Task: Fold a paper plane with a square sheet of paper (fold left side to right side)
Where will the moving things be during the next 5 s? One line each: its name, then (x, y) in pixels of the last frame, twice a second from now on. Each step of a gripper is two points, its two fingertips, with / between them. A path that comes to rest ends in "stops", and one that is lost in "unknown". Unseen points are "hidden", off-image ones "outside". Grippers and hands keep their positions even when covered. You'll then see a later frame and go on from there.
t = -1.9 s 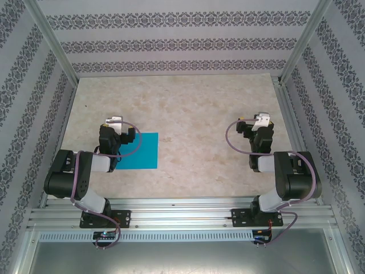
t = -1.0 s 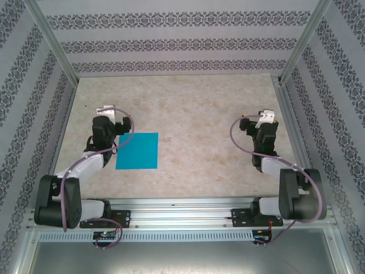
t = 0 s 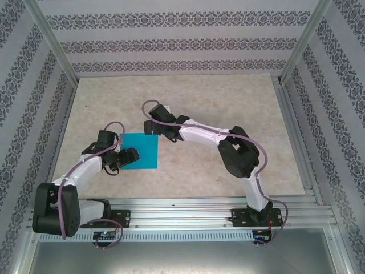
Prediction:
blue square paper: (137, 151) (138, 150) (138, 147) (156, 132) (175, 116) (177, 118) (177, 122) (178, 144) (173, 151) (175, 151) (177, 150)
robot's left gripper: (124, 164)/(137, 158) (125, 165)/(136, 159) (128, 162)/(137, 157) (126, 153)/(138, 148) (133, 124)/(144, 122) (156, 113)/(160, 117) (167, 118)/(167, 118) (165, 142)/(165, 142) (160, 147)/(164, 146) (163, 146)/(168, 144) (169, 145)/(175, 143)
robot's right gripper: (149, 128)/(168, 127) (143, 138)/(161, 136) (139, 142)/(152, 141) (154, 140)/(156, 140) (178, 114)/(179, 114) (184, 116)/(185, 115) (184, 120)/(187, 118) (199, 123)/(208, 124) (182, 148)/(186, 149) (181, 150)/(184, 151) (182, 146)/(186, 147)

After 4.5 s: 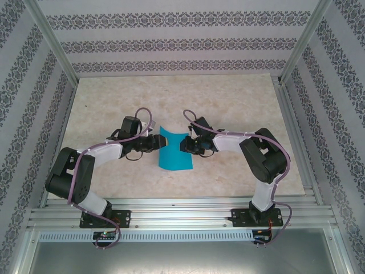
robot's left gripper: (163, 146)/(168, 144) (169, 145)/(175, 143) (172, 146)/(178, 144) (172, 145)/(178, 143) (172, 145)/(178, 143) (165, 143)/(174, 140) (167, 150)/(178, 147) (169, 151)/(179, 150) stops
robot's right gripper: (181, 150)/(184, 151) (182, 146)/(186, 147) (178, 131)/(183, 135) (177, 135)/(178, 135) (179, 137)/(179, 137) (182, 134)/(182, 134) (185, 138)/(185, 138) (189, 137)/(192, 138) (197, 138)/(200, 140) stops

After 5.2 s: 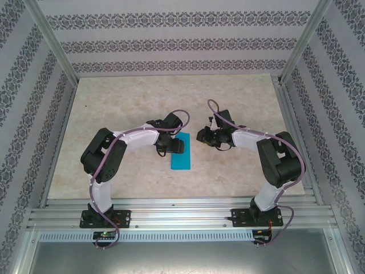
robot's left gripper: (169, 151)/(180, 152) (169, 151)/(180, 152) (169, 151)/(180, 152) (169, 151)/(180, 152) (169, 151)/(181, 152) (169, 151)/(181, 152) (171, 146)/(183, 146) (180, 144)/(186, 144) (175, 151)/(180, 150) stops
robot's right gripper: (197, 139)/(200, 140) (195, 140)/(198, 141) (190, 141)/(193, 142) (190, 141)/(193, 142) (188, 145)/(190, 146) (187, 149)/(188, 149) (188, 149)/(189, 150) (187, 149)/(188, 149) (187, 149)/(188, 149) (186, 148)/(188, 149) (181, 141)/(183, 141)

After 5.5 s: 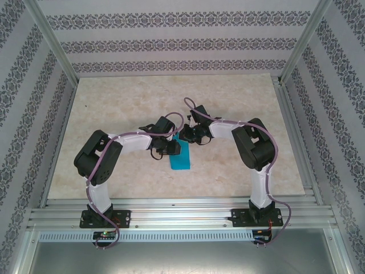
robot's left gripper: (174, 153)/(178, 153) (173, 156)/(178, 156) (174, 163)/(177, 164) (174, 172)/(177, 173) (177, 151)/(180, 152) (177, 158)/(180, 158) (178, 158)/(180, 158) (178, 157)/(180, 158) (175, 158)/(178, 158) (174, 153)/(178, 153) (170, 148)/(174, 148)
robot's right gripper: (179, 139)/(181, 140) (180, 139)/(181, 140) (180, 139)/(181, 140) (180, 139)/(181, 140) (180, 139)/(181, 140) (180, 139)/(181, 140) (186, 136)/(188, 136) (186, 162)/(188, 162) (185, 164)/(186, 164) stops

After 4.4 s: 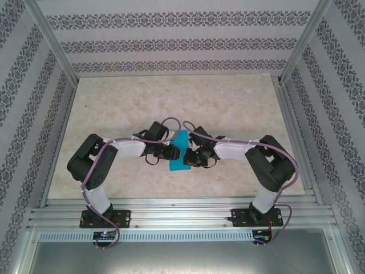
robot's left gripper: (175, 156)/(179, 157) (170, 149)/(174, 148) (169, 143)/(173, 142) (166, 139)/(168, 138) (174, 144)/(176, 144) (173, 142)/(175, 142) (174, 137)/(176, 137) (175, 133)/(178, 133) (174, 125)/(177, 125) (158, 118)/(162, 118) (164, 140)/(166, 139)
robot's right gripper: (185, 165)/(187, 165) (185, 165)/(187, 165) (185, 164)/(186, 164) (185, 164)/(186, 164) (185, 164)/(186, 164) (185, 164)/(186, 164) (184, 162)/(186, 163) (184, 161)/(185, 161) (184, 161)/(185, 161) (184, 160)/(188, 161) (178, 131)/(180, 131)

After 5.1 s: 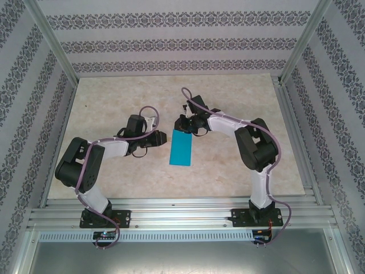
robot's left gripper: (166, 139)/(168, 139) (173, 143)/(175, 143) (176, 147)/(177, 146) (173, 153)/(175, 153) (173, 161)/(174, 161) (171, 168)/(172, 168) (169, 152)/(174, 152) (171, 151)/(176, 152) stops
robot's right gripper: (175, 129)/(177, 130) (171, 131)/(173, 132) (172, 132)/(173, 133) (172, 132)/(173, 133) (172, 132)/(173, 133) (171, 132)/(173, 133) (174, 122)/(180, 124) (187, 156)/(193, 159) (185, 157)/(190, 160) stops

